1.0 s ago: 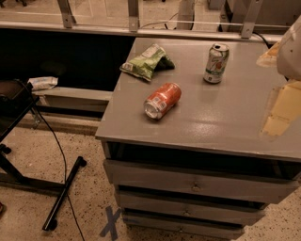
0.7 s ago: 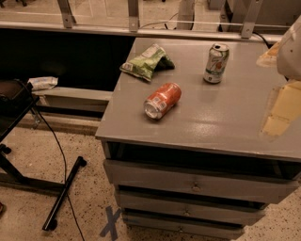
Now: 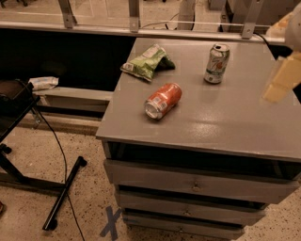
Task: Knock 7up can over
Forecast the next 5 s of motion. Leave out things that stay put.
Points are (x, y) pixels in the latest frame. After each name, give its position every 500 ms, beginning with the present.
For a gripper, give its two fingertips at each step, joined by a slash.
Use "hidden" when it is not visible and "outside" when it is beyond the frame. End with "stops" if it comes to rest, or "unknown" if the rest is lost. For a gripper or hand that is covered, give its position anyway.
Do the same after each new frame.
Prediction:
silver and green 7up can: (216, 64) (216, 64) (216, 64) (216, 64) (216, 64) (216, 64) (216, 64) (216, 63) (213, 63) (216, 54) (219, 45)
robot gripper: (267, 100)/(268, 33) (258, 73)/(278, 12) (245, 55)/(278, 4) (232, 56)/(261, 14) (221, 61)/(253, 24) (213, 64)/(245, 31) (209, 66)/(240, 40) (206, 67)/(230, 48) (204, 62)/(212, 51) (204, 56)/(210, 45) (205, 49)/(209, 38)

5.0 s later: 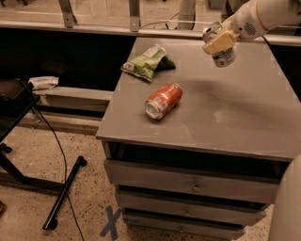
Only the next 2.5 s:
silver and green 7up can: (219, 45) (224, 56) (230, 67) (231, 75) (225, 79) (219, 82)
robot gripper: (205, 49)/(209, 38) (213, 63)/(215, 50) (220, 77)/(222, 63) (226, 86)/(225, 68) (225, 88)/(222, 60) (225, 91)/(219, 52)

